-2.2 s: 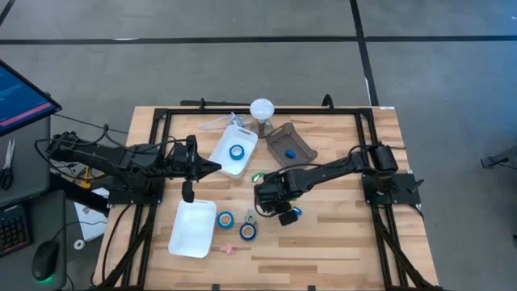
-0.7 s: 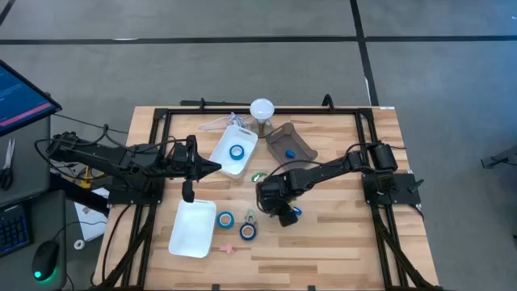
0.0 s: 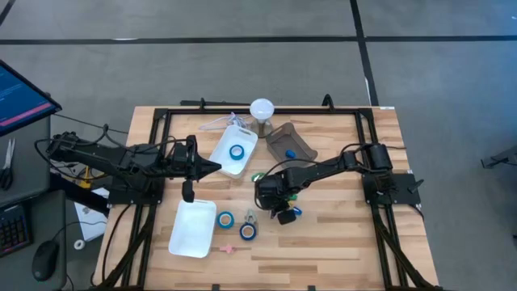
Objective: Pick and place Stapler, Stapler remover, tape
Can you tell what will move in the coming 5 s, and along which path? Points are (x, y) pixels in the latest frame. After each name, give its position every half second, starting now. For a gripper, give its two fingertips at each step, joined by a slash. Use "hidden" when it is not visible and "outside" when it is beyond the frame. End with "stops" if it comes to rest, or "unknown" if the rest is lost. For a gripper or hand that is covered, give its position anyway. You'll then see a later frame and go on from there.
purple staple remover: (275, 212) (272, 210) (253, 200) (237, 187) (228, 187) (224, 184) (226, 177) (228, 169) (230, 164) (231, 164) (240, 164)
robot's left gripper: (222, 166)/(222, 166) (222, 166)/(222, 166) (220, 165)/(220, 165) (213, 157)/(213, 157) (207, 152)/(208, 152) (211, 156)/(211, 156) (224, 159)/(224, 158) (231, 165)/(232, 164) (232, 161)/(232, 161) (232, 160)/(232, 160) (237, 167)/(238, 169)
robot's right gripper: (275, 210)/(274, 206) (273, 204)/(273, 204) (249, 195)/(249, 195) (234, 180)/(234, 180) (223, 194)/(223, 194) (229, 166)/(229, 166) (231, 152)/(231, 152) (231, 153)/(231, 153) (231, 154)/(231, 154) (233, 153)/(233, 153) (243, 154)/(243, 154)

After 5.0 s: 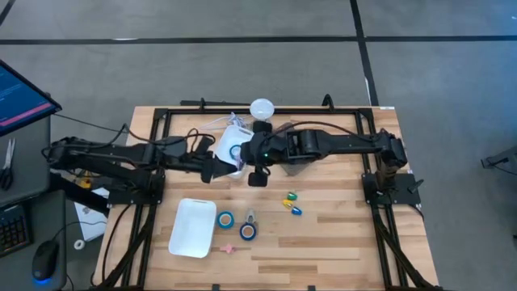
purple staple remover: (240, 164) (246, 171) (246, 171) (245, 171) (245, 171) (245, 171) (245, 171) (242, 172) (229, 182) (211, 200) (202, 211)
robot's left gripper: (237, 167)/(238, 169) (241, 164)/(242, 167) (241, 167)/(243, 170) (244, 170)/(246, 173) (245, 169)/(246, 172) (245, 172)/(245, 172) (245, 172)/(246, 172) (244, 173)/(244, 174) (223, 186)/(223, 187) (207, 203)/(207, 204) (200, 218)/(200, 219)
robot's right gripper: (243, 154)/(243, 154) (249, 162)/(249, 162) (249, 162)/(249, 162) (246, 161)/(246, 161) (244, 161)/(244, 161) (245, 160)/(245, 160) (247, 162)/(247, 155) (261, 149)/(261, 137) (288, 134)/(290, 125) (302, 125)/(304, 118) (301, 125)/(303, 118)

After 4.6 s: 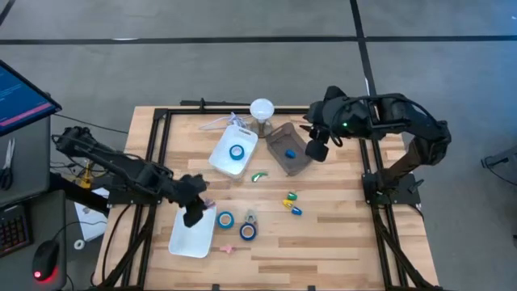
purple staple remover: (208, 204) (201, 213) (200, 213) (200, 213) (199, 213) hidden (197, 213) stops
teal tape roll: (225, 219) (225, 219) (225, 219) (225, 219) (225, 219) (225, 219) (225, 219) (225, 219) (225, 219) (225, 218) (233, 162)
robot's left gripper: (206, 207)/(206, 208) (199, 217)/(199, 218) (198, 216)/(199, 217) (196, 214)/(197, 217) (202, 217)/(203, 221) (221, 203)/(221, 205) (231, 202)/(230, 205) (230, 206)/(227, 215) (228, 211)/(226, 218) (229, 213)/(229, 213) (232, 155)/(233, 155)

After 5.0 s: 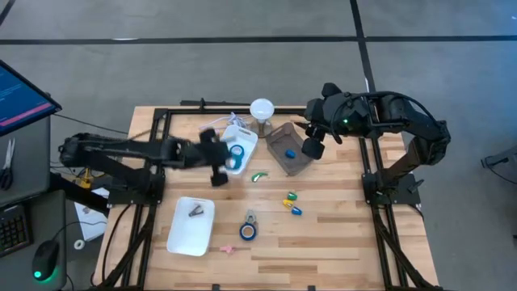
robot's left gripper: (232, 155)/(233, 155) (229, 139)/(229, 139) (231, 150)/(231, 150) (231, 151)/(231, 152) (229, 150)/(231, 154) (230, 145)/(233, 150) (230, 138)/(232, 144) (229, 168)/(231, 174) (234, 197)/(234, 198) (247, 205)/(247, 205) (239, 219)/(239, 219)
robot's right gripper: (296, 123)/(298, 115) (294, 119)/(297, 112) (295, 119)/(298, 111) (295, 119)/(298, 112) (295, 119)/(297, 112) (295, 119)/(297, 112) (295, 118)/(297, 111) (295, 118)/(297, 111) (297, 120)/(300, 113) (308, 122)/(310, 114) (310, 118)/(312, 111)

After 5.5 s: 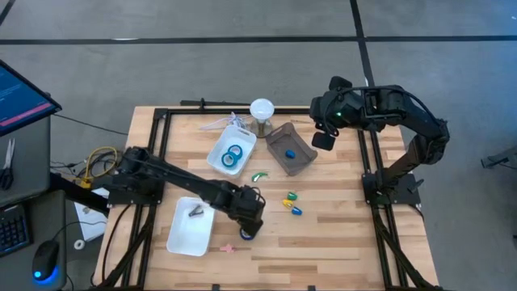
robot's left gripper: (242, 215)/(246, 218) (241, 215)/(246, 220) (244, 215)/(248, 218) (245, 216)/(249, 219) (240, 223)/(242, 225) (247, 214)/(247, 214) (214, 199)/(214, 199) (188, 222)/(188, 222) (184, 226)/(184, 226) (181, 227)/(182, 228) (188, 231)/(190, 234)

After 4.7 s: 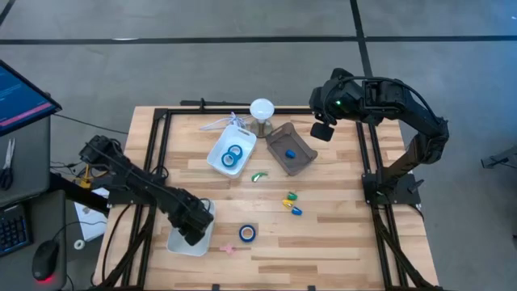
robot's left gripper: (180, 228)/(183, 231) (202, 231)/(202, 231) (228, 227)/(228, 227) (229, 238)/(229, 238) (225, 252)/(225, 254) (220, 241)/(220, 252) (224, 247)/(225, 256) (225, 247)/(226, 255) (223, 251)/(224, 252) (220, 223)/(220, 224) (188, 228)/(189, 229)

